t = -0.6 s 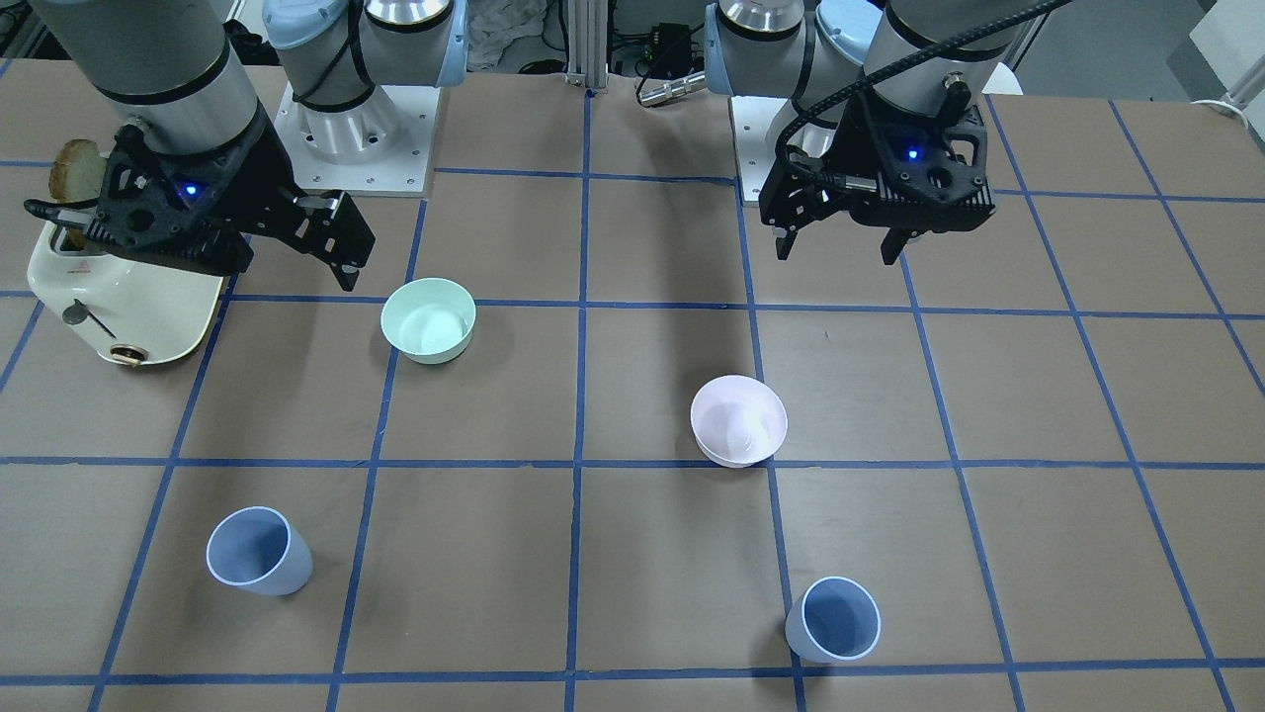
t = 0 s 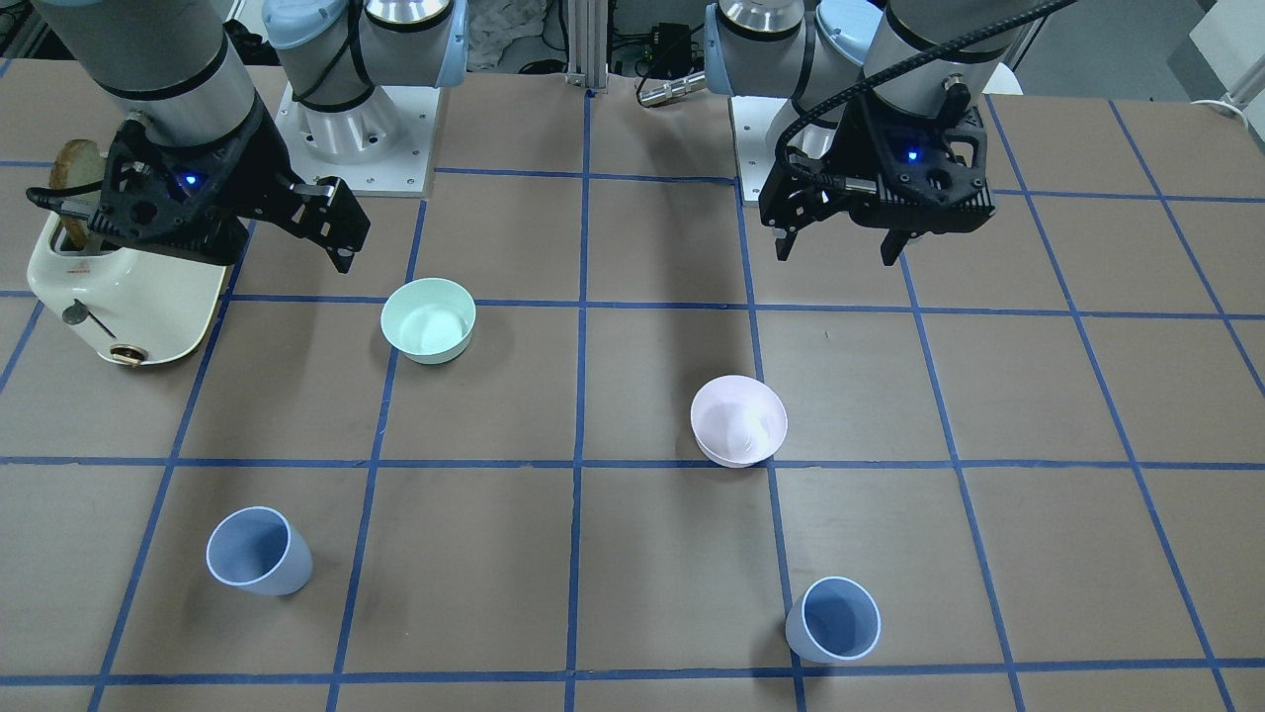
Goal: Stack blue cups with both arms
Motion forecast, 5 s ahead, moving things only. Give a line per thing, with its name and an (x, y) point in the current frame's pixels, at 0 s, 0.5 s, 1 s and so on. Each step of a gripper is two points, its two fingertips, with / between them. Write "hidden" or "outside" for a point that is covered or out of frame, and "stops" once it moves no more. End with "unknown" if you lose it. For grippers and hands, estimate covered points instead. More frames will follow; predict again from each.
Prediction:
blue cup: (832, 619) (832, 619) (832, 619) (829, 622) (826, 625) (780, 603) (643, 526) (612, 505) (582, 484) (571, 477) (571, 477)
robot's left gripper: (878, 261)/(783, 257) (879, 301)/(782, 298) (861, 532)/(767, 530) (849, 613)/(760, 612) (819, 620)/(773, 620) (766, 610)/(762, 610) (586, 510)/(582, 510) (555, 476)/(539, 476) (597, 456)/(524, 456) (757, 350)/(653, 350) (874, 278)/(775, 278)
robot's right gripper: (345, 265)/(248, 247) (338, 258)/(241, 240) (337, 253)/(239, 235) (336, 250)/(239, 231) (337, 247)/(240, 228) (337, 245)/(240, 225) (336, 247)/(239, 227) (246, 283)/(151, 260) (182, 435)/(83, 416) (203, 524)/(107, 518) (233, 537)/(143, 534)

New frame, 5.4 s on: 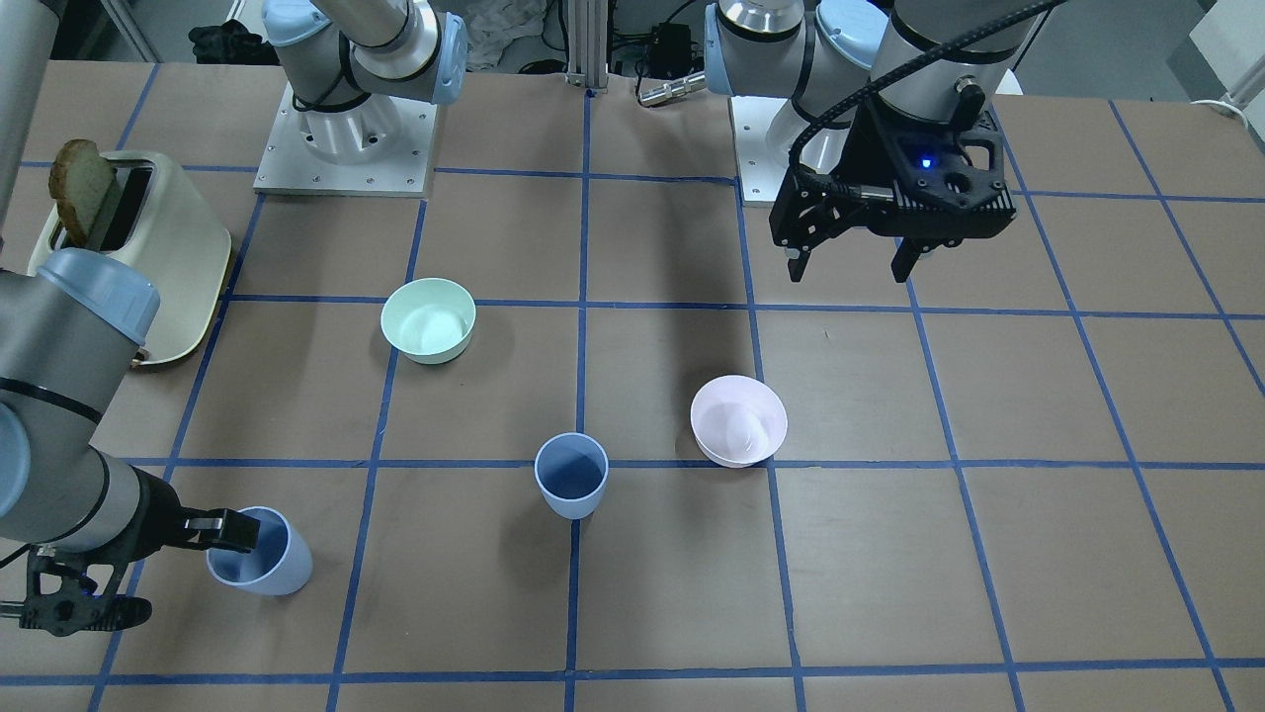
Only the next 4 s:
blue cup: (259, 552) (255, 546) (249, 543) (378, 488) (509, 435) (563, 424) (560, 448) stops
robot's left gripper: (889, 278)/(797, 278) (924, 286)/(825, 288) stops
robot's right gripper: (247, 543)/(163, 541) (237, 545)/(196, 544) (214, 544)/(208, 544) (335, 490)/(329, 489) (495, 417)/(490, 415) (533, 409)/(527, 407) (535, 419)/(530, 417) (564, 439)/(508, 426) (513, 445)/(423, 427)

